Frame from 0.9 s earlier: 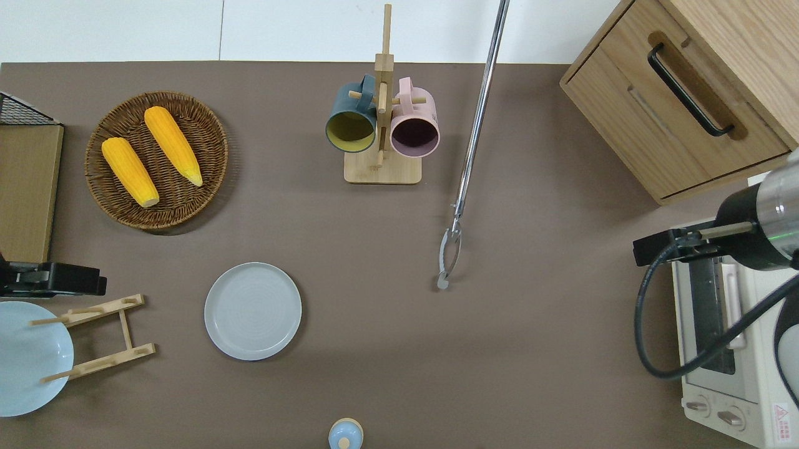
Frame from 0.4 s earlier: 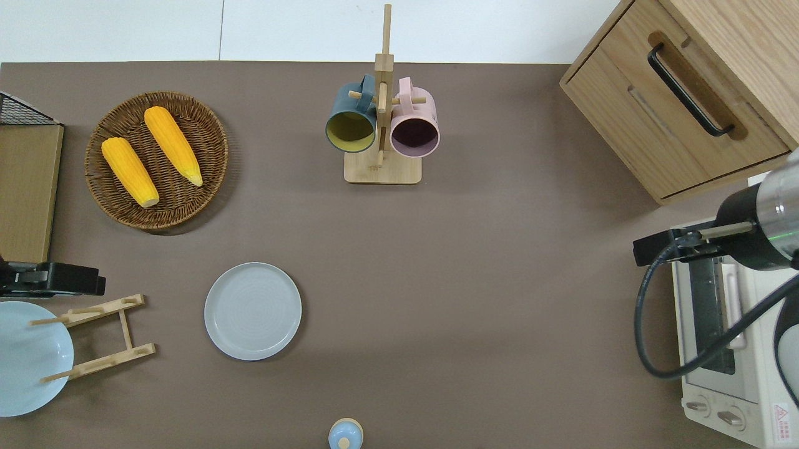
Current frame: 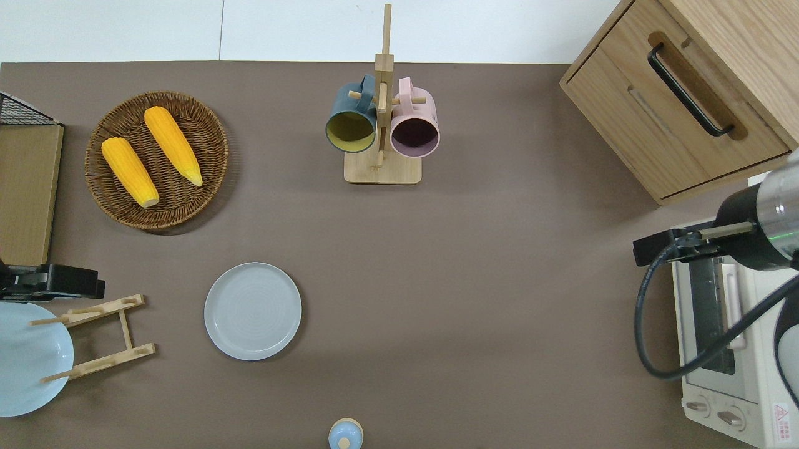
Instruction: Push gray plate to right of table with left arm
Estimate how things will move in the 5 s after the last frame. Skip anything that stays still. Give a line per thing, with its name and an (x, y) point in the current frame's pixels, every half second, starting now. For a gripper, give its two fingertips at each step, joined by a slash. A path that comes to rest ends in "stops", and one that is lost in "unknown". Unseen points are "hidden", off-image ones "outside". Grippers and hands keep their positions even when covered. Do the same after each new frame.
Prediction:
gray plate: (253, 311) (253, 311) (253, 311) (253, 311) (253, 311) (253, 311) (253, 311) (255, 311) (262, 312) (314, 308) (380, 305)
left gripper: (105, 283)/(104, 296) (120, 293)/(119, 304) (147, 293)/(147, 303) (187, 307)/(187, 318) (227, 322)/(227, 333) (235, 315)/(235, 326) (236, 313)/(236, 324) (229, 314)/(229, 325) (235, 312)/(235, 323) (293, 308)/(294, 319) (362, 306)/(365, 317)

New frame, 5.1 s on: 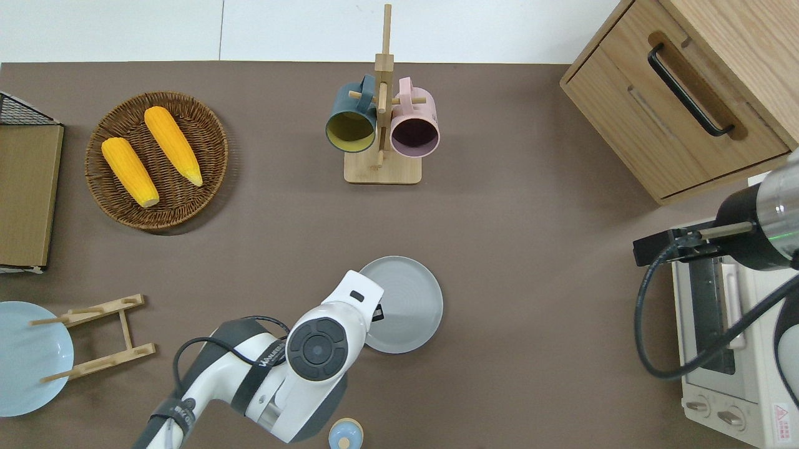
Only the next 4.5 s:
gray plate: (397, 304) (462, 297) (503, 303) stops
left gripper: (380, 306)/(383, 317) (448, 298)/(452, 308) (488, 299)/(492, 309) (489, 297)/(493, 307) (483, 289)/(487, 299) (457, 274)/(461, 284) (442, 271)/(446, 283) (359, 262)/(362, 275) (266, 251)/(267, 265) (194, 241)/(193, 257)

